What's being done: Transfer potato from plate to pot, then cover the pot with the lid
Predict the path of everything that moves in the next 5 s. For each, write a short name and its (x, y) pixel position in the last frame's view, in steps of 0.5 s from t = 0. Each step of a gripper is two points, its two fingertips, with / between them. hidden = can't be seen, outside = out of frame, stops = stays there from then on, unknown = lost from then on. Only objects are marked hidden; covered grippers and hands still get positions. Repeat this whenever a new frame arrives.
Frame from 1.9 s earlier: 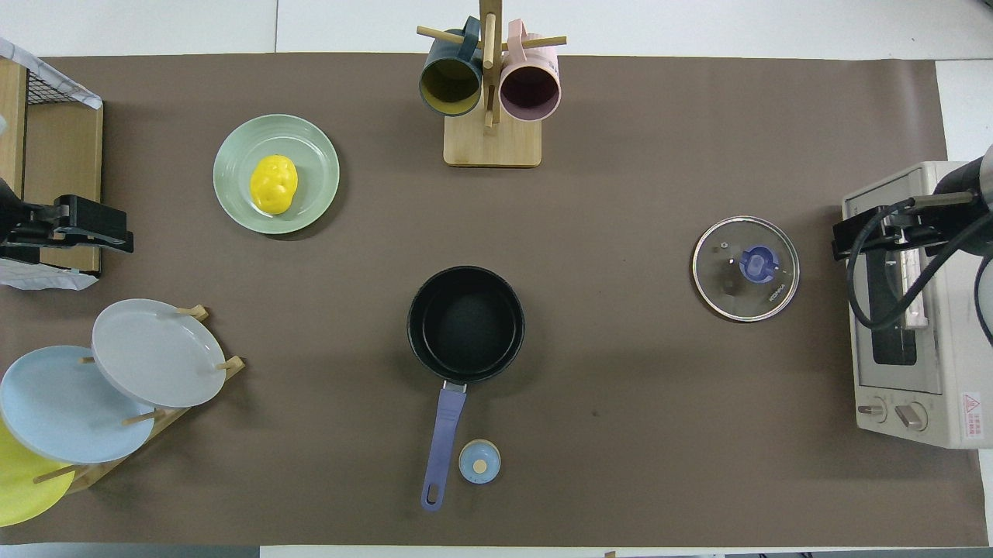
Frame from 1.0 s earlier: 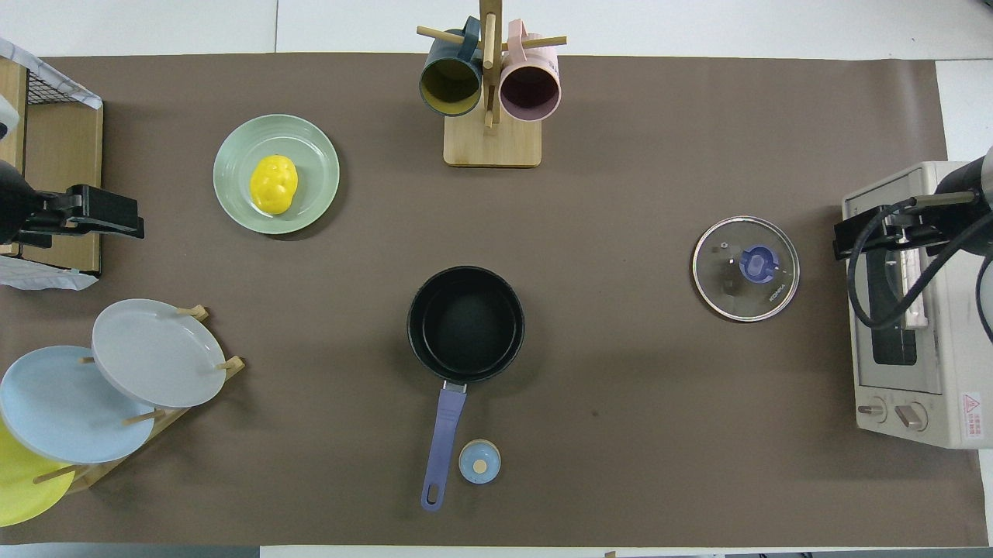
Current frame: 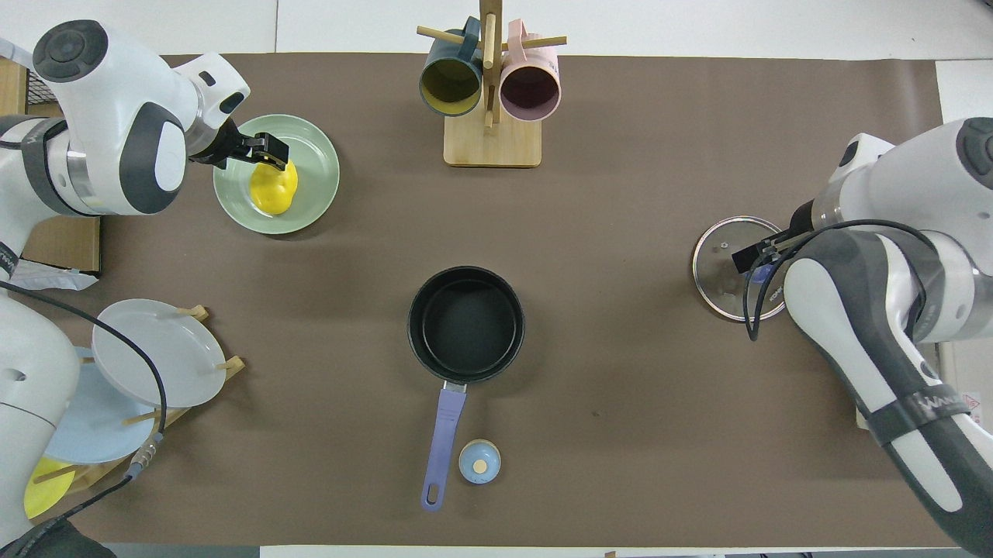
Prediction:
yellow potato: (275, 183) (275, 183) (275, 183) (272, 182) (262, 169) (372, 235) (461, 324) (464, 337) stops
glass lid with blue knob: (745, 268) (745, 268) (745, 268) (745, 268) (745, 268) (745, 268) (755, 264) (777, 256) (772, 264) (766, 266) (705, 269)
robot's left gripper: (279, 160)/(225, 158) (291, 168)/(238, 164) (296, 173)/(244, 169) (289, 173)/(254, 170) (282, 141)/(240, 144) (444, 242)/(399, 246) (474, 301)/(434, 302) (481, 319)/(443, 320) (487, 328)/(451, 329) (492, 327)/(447, 327) (402, 253)/(331, 264)
robot's right gripper: (787, 246)/(733, 267) (780, 254)/(730, 276) (785, 263)/(739, 280) (780, 263)/(737, 279) (778, 258)/(735, 274) (770, 258)/(736, 271) (772, 260)/(738, 274) (812, 239)/(772, 255) (800, 249)/(755, 264) (801, 250)/(756, 263) (794, 247)/(748, 260)

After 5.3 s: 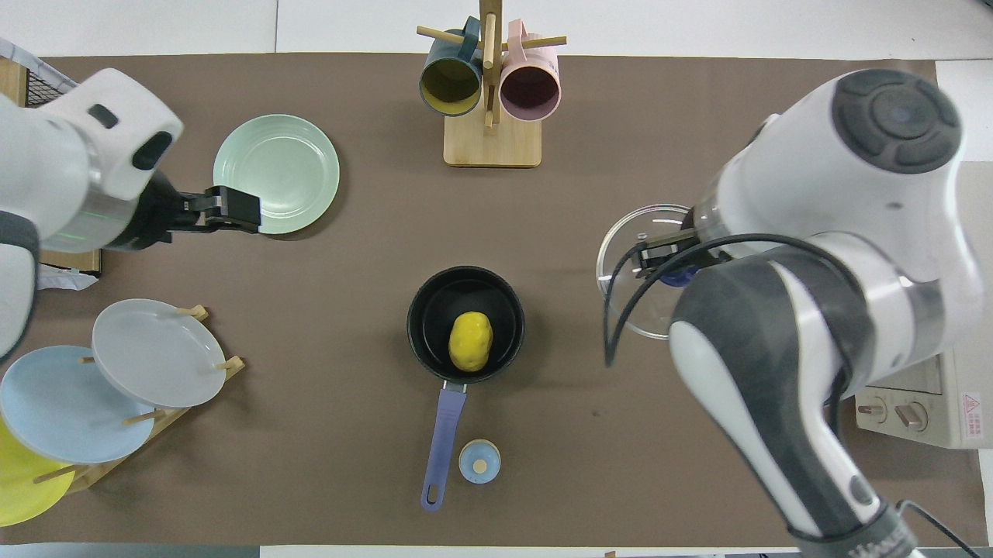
glass lid with blue knob: (666, 271) (506, 305) (473, 316) (466, 322) stops
robot's left gripper: (255, 220)/(175, 231) (148, 224)/(65, 231) (123, 235)/(32, 239) stops
robot's right gripper: (701, 259)/(653, 269) (517, 302)/(471, 309) (485, 313)/(441, 321) (476, 316)/(434, 325) (478, 317)/(436, 325) (482, 320)/(440, 329) (484, 321)/(442, 329) (495, 318)/(435, 329) (506, 300)/(441, 310) (629, 258)/(551, 257) (850, 252)/(761, 255)

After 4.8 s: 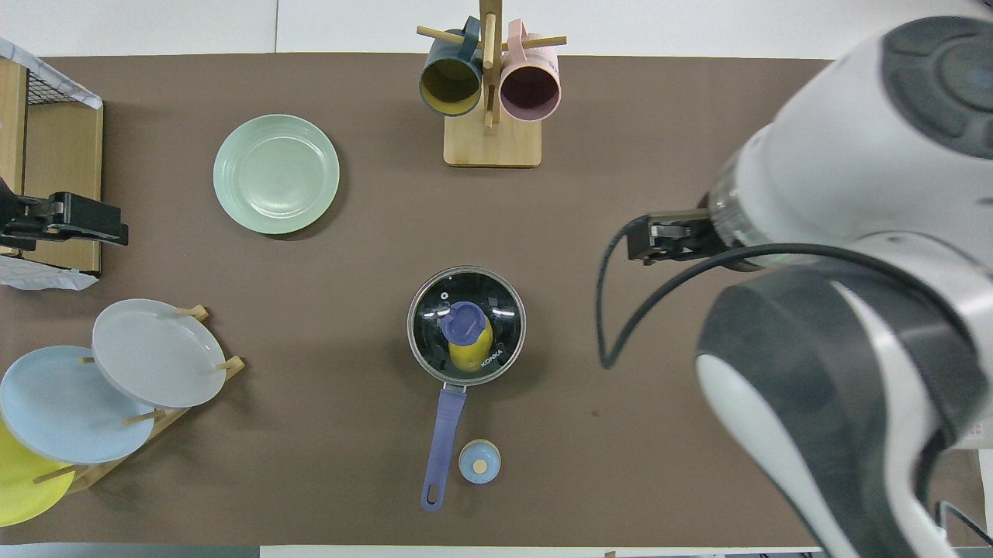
robot's right gripper: (781, 252)/(694, 255) (878, 257)/(789, 259) (900, 246)/(812, 249) (903, 247)/(815, 249) (908, 247)/(820, 248) (918, 247)/(831, 247) stops

